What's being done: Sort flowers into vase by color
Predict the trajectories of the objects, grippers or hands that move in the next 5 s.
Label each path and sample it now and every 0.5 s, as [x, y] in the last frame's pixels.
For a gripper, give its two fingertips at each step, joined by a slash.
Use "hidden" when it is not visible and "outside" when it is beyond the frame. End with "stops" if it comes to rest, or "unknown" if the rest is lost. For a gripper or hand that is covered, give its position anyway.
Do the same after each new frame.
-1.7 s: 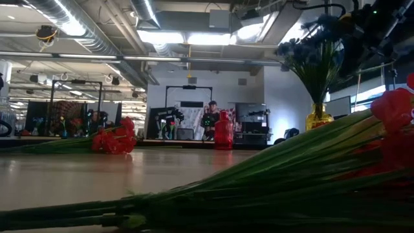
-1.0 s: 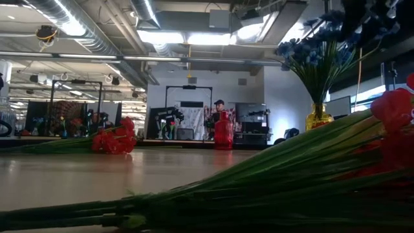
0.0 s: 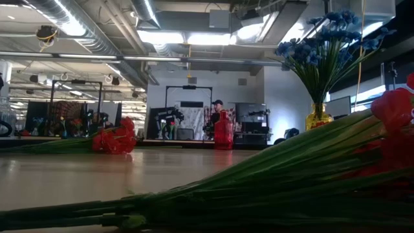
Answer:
red flower bunch: [346, 137] [346, 137] [346, 137] [346, 137] [330, 126] [249, 5] hidden [230, 5] [225, 7] [225, 8] [198, 4]
robot's right gripper: outside outside [407, 63]/outside [370, 162]/[394, 161] [354, 152]/[356, 152] [230, 10]/[231, 11] outside outside outside outside/[211, 1] outside

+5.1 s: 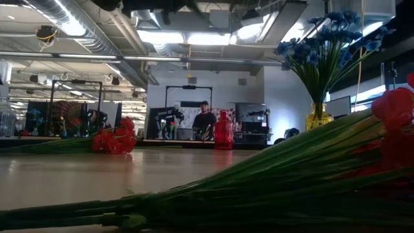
red flower bunch: [191, 3] [203, 40] [210, 55] [214, 59] [216, 68] [225, 85] [221, 88] [217, 88] [213, 88] stops
robot's left gripper: outside [213, 43]/[213, 43] [216, 53]/[216, 52] [219, 57]/[220, 57] [219, 61]/[223, 57] [229, 74]/[235, 67] [222, 58]/[228, 51] outside outside outside [178, 15]/outside

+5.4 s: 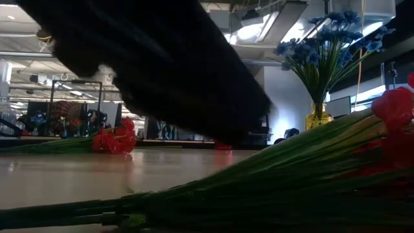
red flower bunch: hidden [213, 87] [213, 87] [213, 87] [213, 87] [213, 87] [213, 87] [213, 87] [213, 87] [213, 87] [224, 89]
red flower bunch: [278, 176] [289, 162] [304, 139] hidden hidden hidden hidden [234, 19] [233, 39] [232, 60] [230, 79]
robot's left gripper: [238, 129]/[251, 106] [250, 201]/[261, 208] [266, 42]/[268, 40] outside outside outside outside outside outside stops
robot's right gripper: outside outside outside outside outside outside outside outside [231, 39]/[231, 39] [226, 54]/[226, 54] [227, 68]/[228, 68]

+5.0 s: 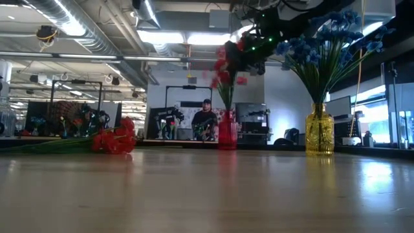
red flower bunch: [230, 79] [232, 83] [234, 89] stops
red flower bunch: [81, 142] [81, 142] [81, 142] [81, 142] [81, 142] [111, 121] [148, 96] [187, 24] [200, 27] [213, 43] [217, 49]
robot's left gripper: outside [157, 25]/[160, 18] [133, 49]/[138, 42] [80, 95]/[90, 91] [57, 124]/[66, 125] [57, 153]/[65, 158] [118, 135]/[119, 135] [190, 21]/[190, 20] [201, 33]/[201, 33] [218, 47]/[218, 47] [220, 57]/[220, 57]
robot's right gripper: [227, 68]/[228, 68] [223, 69]/[232, 74] [222, 30]/[232, 38] [214, 8]/[223, 17] [214, 8]/[224, 17] [215, 11]/[224, 20] outside outside outside outside outside

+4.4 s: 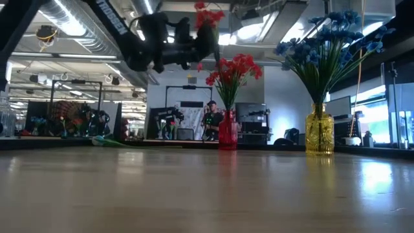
red flower bunch: [212, 42] [216, 48] [221, 57] [224, 77] [222, 85] stops
robot's left gripper: [217, 46]/[217, 45] [218, 57]/[219, 57] [226, 59]/[227, 59] [225, 81]/[226, 80] [218, 101]/[223, 97] [212, 91]/[218, 87] [179, 95]/[186, 92] [117, 133]/[128, 130] [118, 142]/[127, 139] [115, 136]/[125, 134] [112, 147]/[122, 145]

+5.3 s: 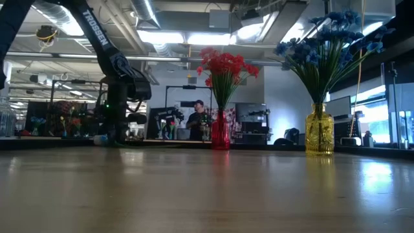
light blue tulip: [128, 143] [152, 87] hidden hidden hidden hidden hidden hidden hidden hidden hidden
robot's left gripper: [114, 148]/[116, 148] [149, 98]/[149, 98] outside outside outside outside outside outside outside outside outside

